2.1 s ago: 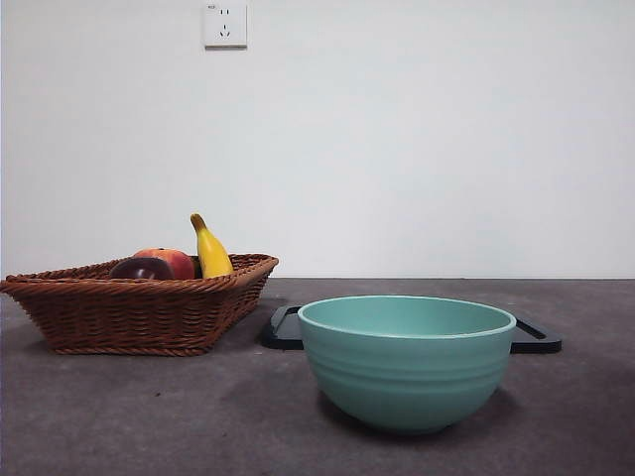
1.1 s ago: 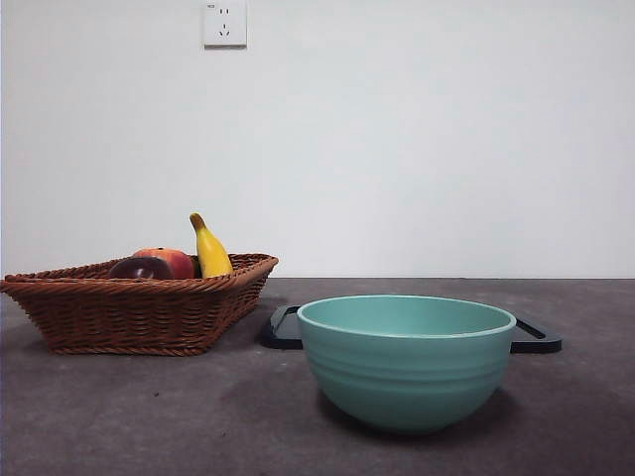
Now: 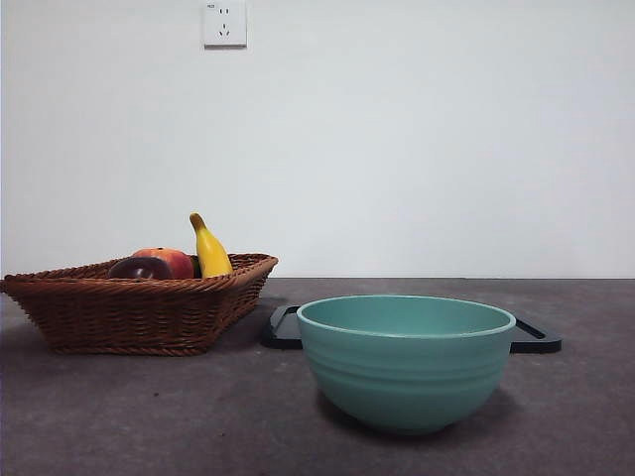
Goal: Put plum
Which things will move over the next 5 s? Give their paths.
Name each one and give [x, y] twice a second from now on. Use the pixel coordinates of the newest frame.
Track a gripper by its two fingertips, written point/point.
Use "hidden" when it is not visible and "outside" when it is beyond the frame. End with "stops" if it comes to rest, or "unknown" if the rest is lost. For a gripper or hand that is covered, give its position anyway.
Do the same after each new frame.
dark purple plum: [142, 287] [142, 287] [142, 287] [142, 287] [142, 287] [137, 287] [145, 251] [219, 125] [354, 197] [393, 326] [408, 345]
left gripper: outside outside outside [56, 96]/[126, 62] [107, 237]/[175, 224] [113, 291]/[176, 291] [126, 259]/[180, 254] [195, 143]/[253, 119] [324, 215]/[393, 191] [370, 334]/[433, 346] [381, 317]/[442, 324]

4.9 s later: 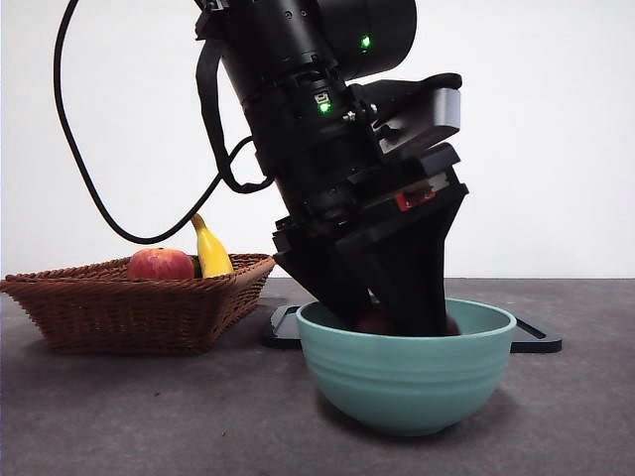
dark purple plum: [408, 344] [410, 346] [411, 346] [411, 346] [411, 346] [411, 346] [410, 346] [403, 325] [379, 218] [396, 273] [395, 291]
teal bowl: [406, 364] [407, 363] [407, 363] [407, 363] [407, 363] [407, 363] [406, 363] [399, 340] [374, 229] [391, 280] [390, 298]
left gripper: [384, 348]/[443, 361] [375, 241]/[439, 233] [210, 53]/[268, 43] [81, 57]/[114, 0] [53, 72]/[79, 0] stops
right gripper: outside outside outside outside outside [488, 213]/[548, 252] [446, 314]/[482, 318] [447, 309]/[460, 308] [423, 212]/[432, 214] [431, 261]/[441, 264] [425, 261]/[449, 271]

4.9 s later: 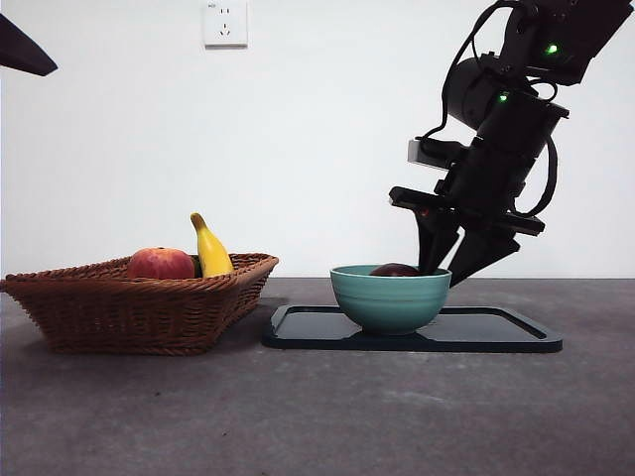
dark purple plum: [395, 291] [395, 291] [395, 291] [395, 291] [395, 291] [395, 291] [395, 291] [395, 291] [395, 291] [396, 291] [396, 265]
left gripper: [57, 69]/[81, 0] [57, 69]/[81, 0] [57, 69]/[81, 0] [57, 69]/[81, 0] [57, 69]/[81, 0] [193, 81]/[234, 23] [316, 123]/[369, 85] [361, 225]/[414, 214] [371, 274]/[423, 272] [381, 286]/[423, 288] [379, 253]/[422, 254]
right gripper: [423, 279]/[446, 289] [445, 135]/[479, 145] [545, 0]/[577, 25] [588, 0]/[612, 24] [592, 0]/[615, 18] [592, 0]/[615, 18] [593, 0]/[615, 18] [596, 0]/[619, 19] [600, 0]/[624, 21] stops

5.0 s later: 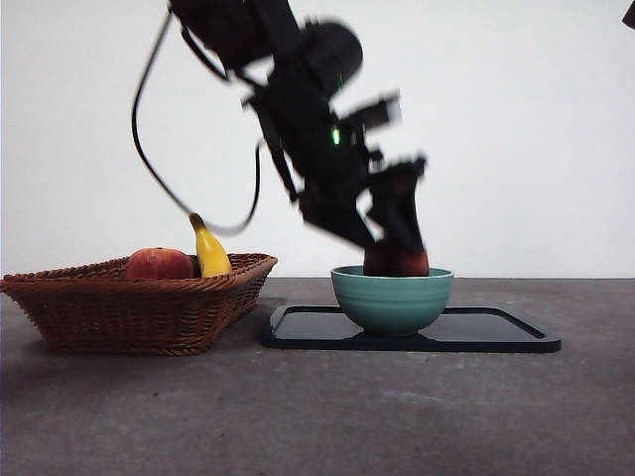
dark purple plum: [396, 264] [270, 62] hidden [114, 168] [138, 269] [144, 288] stops
left gripper: [379, 252]/[422, 253] outside outside [99, 163]/[143, 153] [135, 271]/[172, 266] [132, 286]/[179, 284] [134, 151]/[187, 126] [99, 34]/[140, 11] [71, 36]/[109, 0] stops
right gripper: [600, 0]/[624, 21] [596, 0]/[619, 19] [594, 0]/[617, 19] [594, 0]/[617, 19] [594, 0]/[617, 19] [594, 0]/[617, 19] [593, 0]/[615, 17] [592, 0]/[614, 17] [593, 1]/[616, 20] [589, 24]/[624, 65] [493, 108]/[539, 131]

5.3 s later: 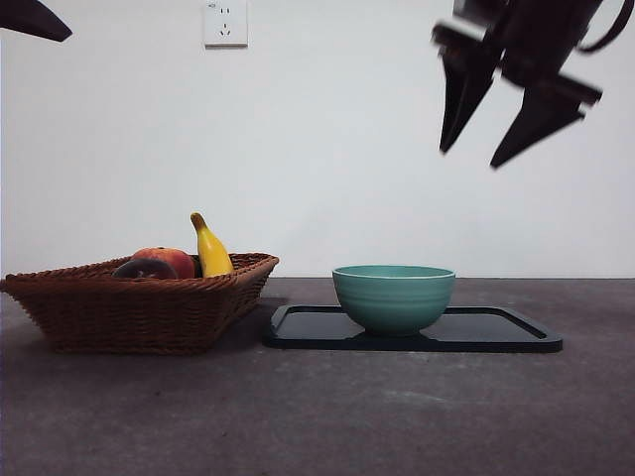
teal bowl: [393, 299] [393, 299] [395, 299] [408, 237] [423, 119] [391, 219] [393, 351] [392, 356] stops
right gripper: [443, 152]/[493, 167] [426, 250]/[473, 261] [432, 283]/[461, 290] [454, 221]/[463, 223] [474, 102]/[486, 106] [443, 200]/[457, 199] [443, 322]/[462, 317] [435, 304]/[481, 302] [453, 136]/[498, 152] [577, 8]/[610, 19] [595, 0]/[624, 11]

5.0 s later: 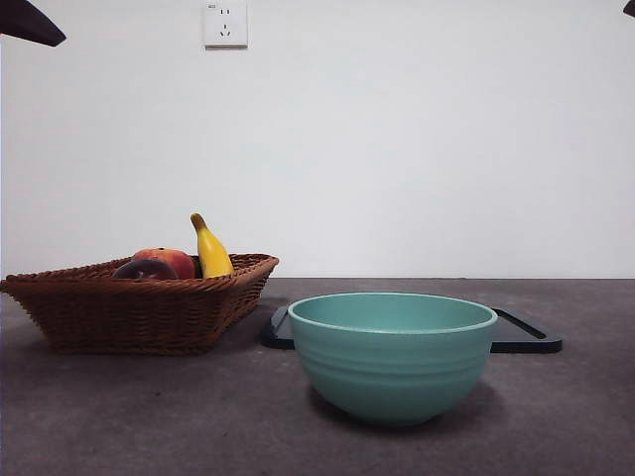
left gripper: [65, 41]/[104, 0] [73, 4]/[111, 0] outside outside outside outside outside outside outside outside outside

